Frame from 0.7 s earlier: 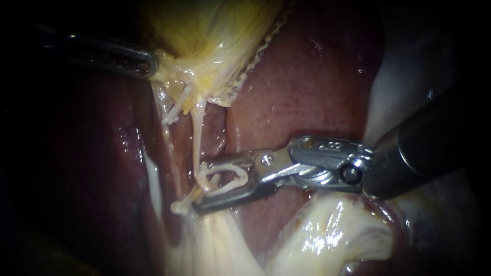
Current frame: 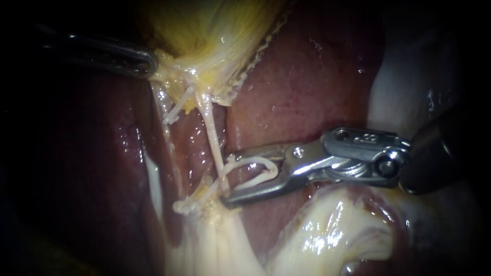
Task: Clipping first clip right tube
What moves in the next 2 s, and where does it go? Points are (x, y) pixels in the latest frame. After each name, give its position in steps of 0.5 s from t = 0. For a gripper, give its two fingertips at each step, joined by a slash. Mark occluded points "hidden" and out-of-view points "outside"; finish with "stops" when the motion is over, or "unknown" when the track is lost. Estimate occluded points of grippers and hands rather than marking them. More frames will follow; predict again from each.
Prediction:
white surgical clip: (251, 174) (234, 171) (220, 172) (221, 185) (221, 198)
right gripper: (226, 160)/(222, 202) (207, 161)/(205, 198) (192, 164)/(192, 198) (191, 180)/(192, 210) (190, 197)/(192, 223)

